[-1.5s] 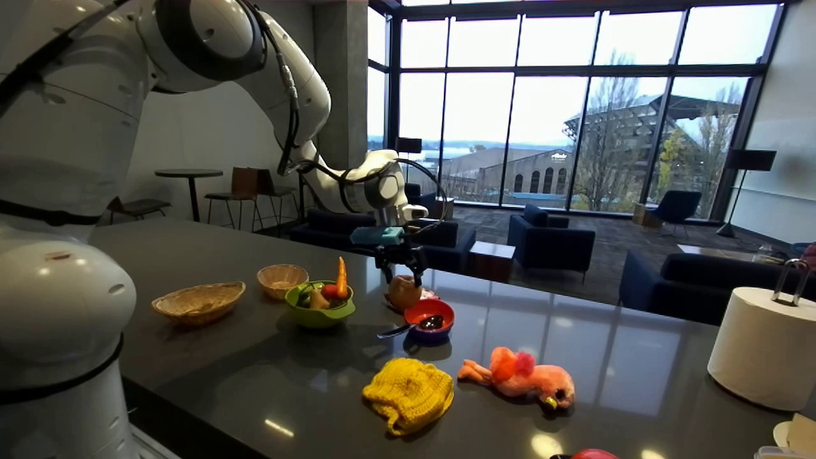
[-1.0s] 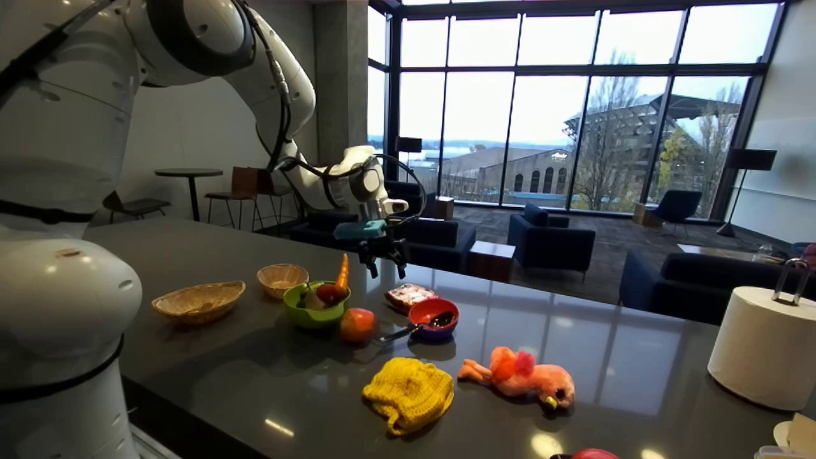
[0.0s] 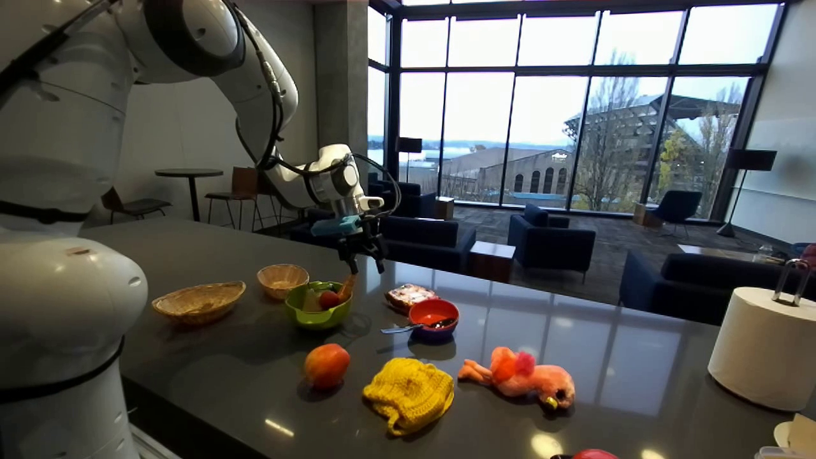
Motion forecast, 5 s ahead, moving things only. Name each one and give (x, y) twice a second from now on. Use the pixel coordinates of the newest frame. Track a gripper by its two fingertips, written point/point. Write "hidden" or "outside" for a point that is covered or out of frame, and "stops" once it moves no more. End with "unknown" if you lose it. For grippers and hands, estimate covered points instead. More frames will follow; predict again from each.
orange-red mango: (326, 366) (315, 371) (305, 375) stops
metal spoon: (414, 328) (414, 328) (414, 328) (414, 328) (414, 328) (414, 328) (415, 327) (413, 319) (407, 302) (392, 289) (375, 284)
robot gripper: (356, 274)/(381, 273) (373, 280)/(398, 282) (388, 288)/(412, 293) (395, 304)/(416, 310) (400, 316)/(421, 321) (402, 328)/(422, 332) (402, 334)/(416, 337) (401, 328)/(407, 330) (395, 312)/(400, 313) (382, 299)/(388, 300) (367, 294)/(375, 295)

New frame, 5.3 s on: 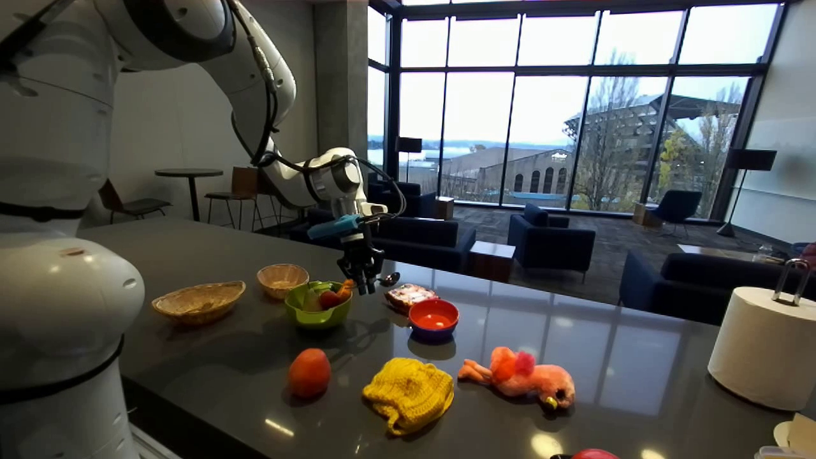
metal spoon: (370, 283) (358, 290) (347, 295) (338, 297) (328, 299) (318, 299) (308, 296) (303, 295) stops
robot gripper: (362, 293)/(371, 293) (349, 298)/(357, 297) (339, 301)/(347, 299) (333, 300)/(340, 299) (325, 301)/(333, 300) (316, 305)/(324, 304) (306, 305)/(315, 303) (302, 303)/(311, 300) (302, 300)/(310, 298) (302, 297)/(310, 295) (298, 295)/(317, 286)

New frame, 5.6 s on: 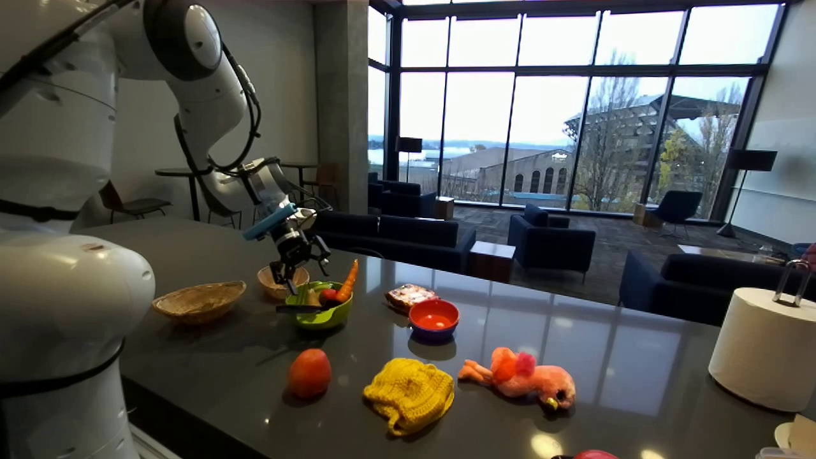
robot gripper: (293, 293)/(326, 274) (312, 286)/(344, 273) (335, 286)/(365, 279) (359, 290)/(389, 288) (384, 295)/(413, 297) (375, 307)/(405, 311) (361, 320)/(390, 330) (348, 328)/(378, 341) (334, 335)/(361, 352) (313, 342)/(335, 361) (304, 347)/(325, 368)

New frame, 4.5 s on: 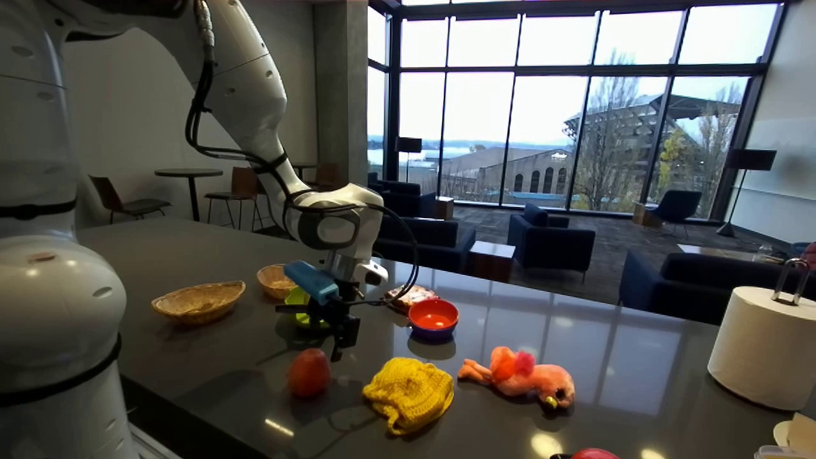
robot gripper: (314, 342)/(335, 361) (304, 347)/(325, 367) (300, 350)/(319, 370) (299, 351)/(320, 370) (302, 352)/(328, 369) (303, 353)/(331, 369) (304, 354)/(333, 370) (305, 354)/(334, 370) (305, 356)/(331, 369) stops

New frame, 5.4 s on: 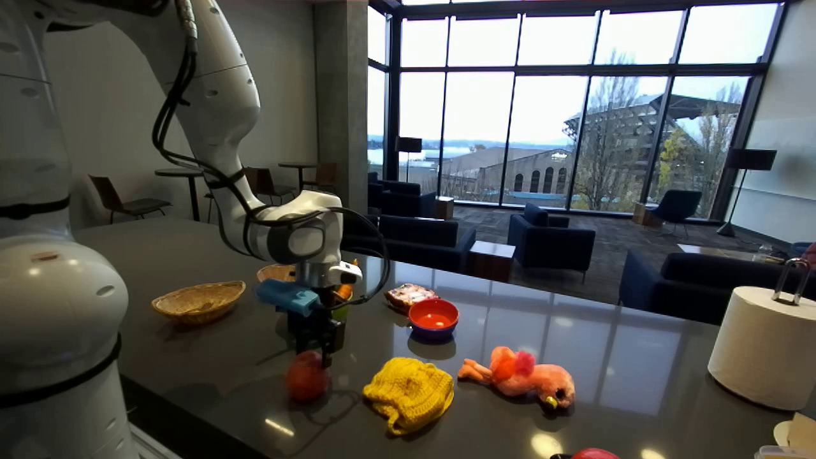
orange-red mango: (306, 377) (309, 377) (310, 375) (310, 375) (310, 375) (310, 374) (311, 370) (314, 355) (317, 341) (320, 326) (323, 310)
robot gripper: (300, 357)/(325, 367) (298, 354)/(331, 365) (297, 356)/(330, 366) (295, 358)/(327, 369) (294, 359)/(324, 373) (294, 361)/(323, 376) (295, 357)/(323, 371) (297, 345)/(326, 357) (298, 332)/(328, 342) (301, 319)/(331, 326) (304, 303)/(334, 307)

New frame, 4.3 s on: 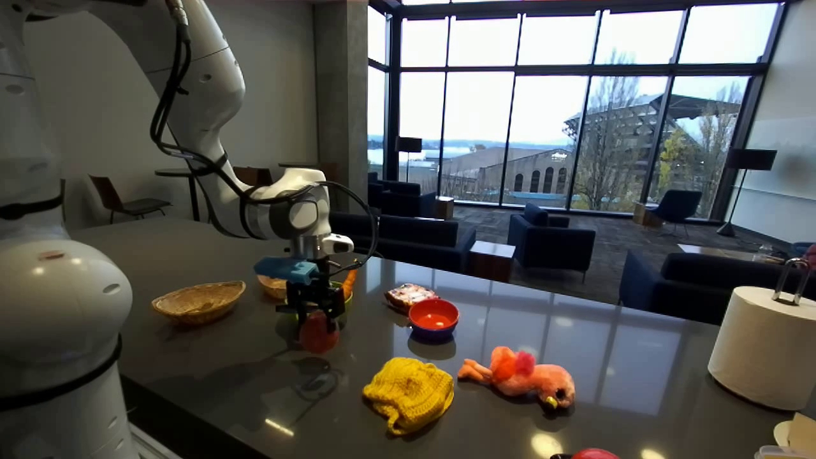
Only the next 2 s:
orange-red mango: (319, 331) (322, 315) (324, 299) (335, 320) (362, 414)
metal spoon: (306, 309) (306, 309) (306, 309) (294, 335) (259, 416)
robot gripper: (300, 324)/(330, 333) (303, 308)/(333, 314) (306, 292)/(336, 295) (306, 279)/(336, 278) (300, 270)/(330, 268)

